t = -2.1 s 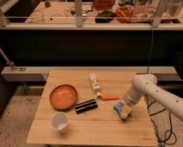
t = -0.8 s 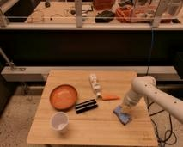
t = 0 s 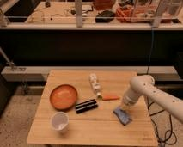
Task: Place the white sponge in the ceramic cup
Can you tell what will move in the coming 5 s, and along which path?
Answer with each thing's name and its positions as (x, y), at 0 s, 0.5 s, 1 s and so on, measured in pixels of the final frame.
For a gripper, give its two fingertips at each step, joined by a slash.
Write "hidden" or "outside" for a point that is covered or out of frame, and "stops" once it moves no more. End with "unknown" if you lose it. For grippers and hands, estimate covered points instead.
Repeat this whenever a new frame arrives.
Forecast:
robot's right gripper: (121, 109)/(120, 103) (121, 111)/(120, 98) (120, 109)/(119, 100) (120, 110)/(118, 98) (121, 113)/(119, 97) (121, 115)/(118, 98) (119, 112)/(117, 100) (118, 106)/(118, 104) (119, 105)/(118, 103) (120, 108)/(118, 99) (120, 111)/(117, 96)

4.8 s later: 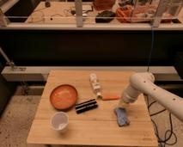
blue sponge: (122, 117) (121, 115) (121, 116) (121, 116) (121, 116) (121, 116) (121, 114) (121, 112) stops
robot's right gripper: (120, 110)/(118, 98) (122, 112)/(118, 95) (121, 114)/(117, 97) (119, 115)/(115, 98) (118, 113)/(116, 100) (117, 108)/(116, 103) (117, 105)/(116, 101) (118, 108)/(116, 95) (120, 111)/(117, 94) (120, 111)/(117, 94) (120, 114)/(117, 97)

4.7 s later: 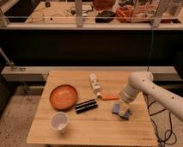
blue sponge: (122, 112) (122, 113) (122, 114) stops
robot's right gripper: (120, 112)/(117, 95) (120, 114)/(117, 97) (119, 111)/(117, 101) (119, 104)/(118, 103) (119, 107)/(117, 98) (121, 111)/(118, 94) (122, 112)/(119, 95) (122, 114)/(118, 97) (120, 115)/(117, 98) (120, 115)/(117, 99) (119, 112)/(117, 102)

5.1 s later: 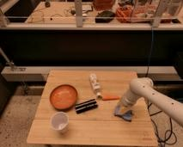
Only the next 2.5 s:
blue sponge: (124, 114) (124, 113) (125, 112) (125, 110) (122, 108) (120, 105)
robot's right gripper: (119, 111)/(117, 102) (119, 105)/(119, 103) (119, 107)/(117, 98) (119, 103)/(118, 98) (116, 99)/(116, 98) (112, 97)/(112, 96)

